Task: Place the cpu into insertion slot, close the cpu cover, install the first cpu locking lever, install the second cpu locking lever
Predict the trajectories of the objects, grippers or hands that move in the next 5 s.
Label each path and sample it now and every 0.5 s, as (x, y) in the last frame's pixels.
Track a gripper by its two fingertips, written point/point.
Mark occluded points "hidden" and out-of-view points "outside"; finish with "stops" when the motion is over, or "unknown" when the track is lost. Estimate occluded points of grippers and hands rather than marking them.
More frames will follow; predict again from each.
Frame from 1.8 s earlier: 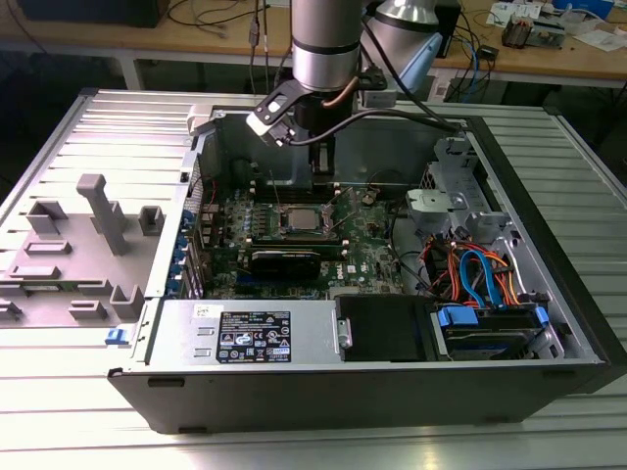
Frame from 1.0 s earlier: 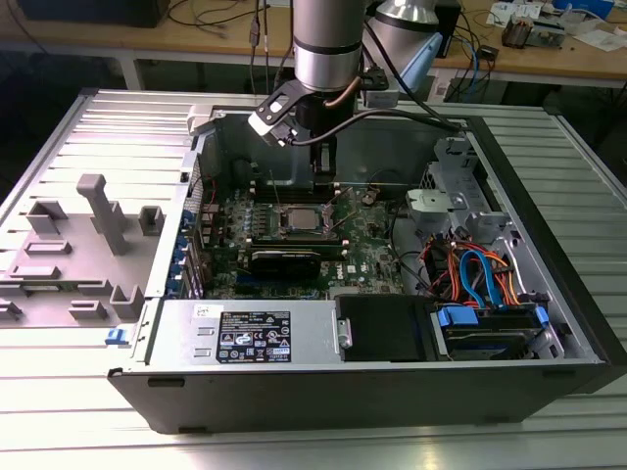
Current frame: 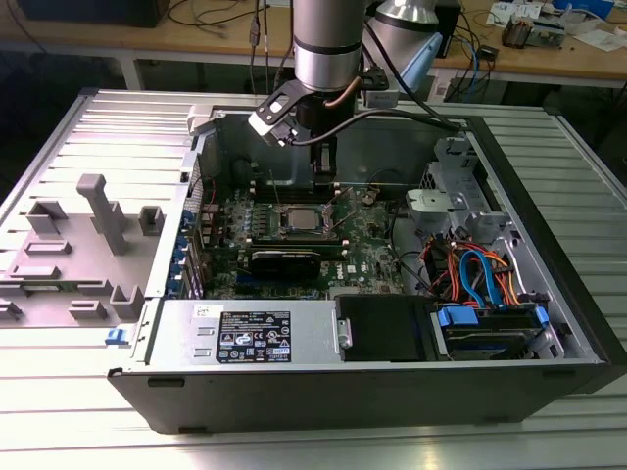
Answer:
gripper: (320, 193)/(320, 193) (323, 193)/(323, 193) (327, 193)/(327, 193) (332, 193)/(332, 193) (340, 194)/(340, 193) (346, 194)/(346, 193) (353, 194)/(353, 193) (364, 194)/(364, 194) (367, 196)/(367, 196) (365, 201)/(365, 201) (361, 201)/(361, 201)

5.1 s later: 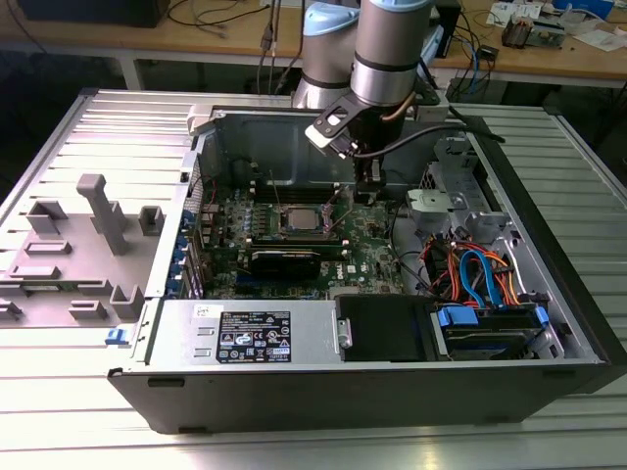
metal CPU socket cover: (340, 207) (339, 206) (338, 206) (337, 205) (334, 205) (331, 204) (329, 204) (327, 204) (321, 207) (305, 218) (305, 218)
gripper: (359, 201)/(359, 201) (358, 201)/(358, 201) (357, 201)/(357, 201) (353, 201)/(353, 201) (351, 201)/(351, 200) (346, 201)/(346, 200) (341, 201)/(341, 200) (339, 201)/(338, 200) (336, 201)/(336, 200) (334, 201)/(334, 201) (326, 203)/(326, 203)

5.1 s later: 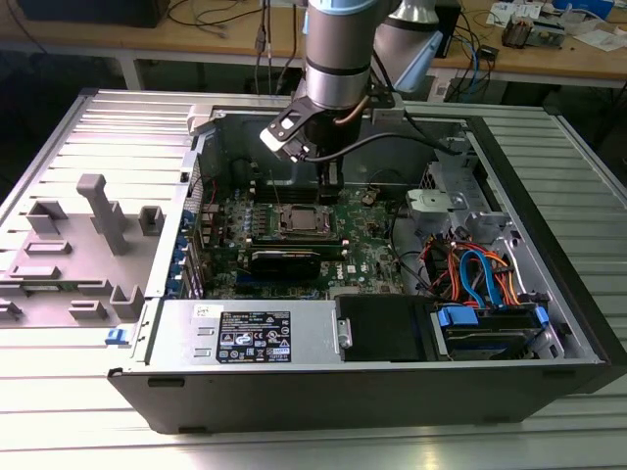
gripper: (325, 203)/(325, 203) (311, 205)/(311, 205) (307, 206)/(307, 206) (307, 207)/(307, 206) (306, 207)/(306, 207) (306, 207)/(306, 207) (304, 209)/(304, 209) stops

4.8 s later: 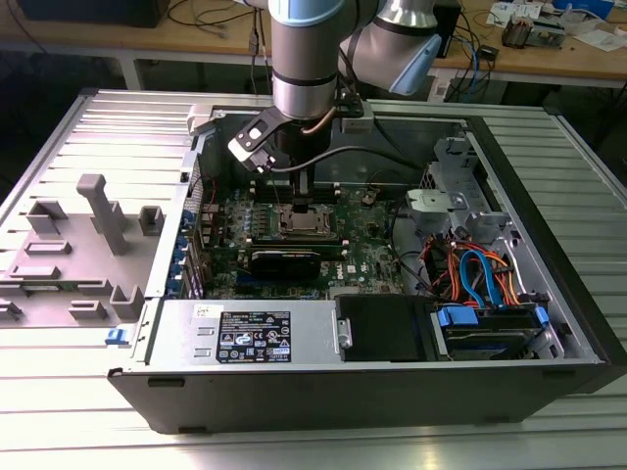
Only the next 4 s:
gripper: (300, 211)/(300, 211) (297, 212)/(297, 212) (291, 214)/(291, 214) (288, 218)/(288, 218) (287, 220)/(287, 219) (288, 217)/(288, 217) stops

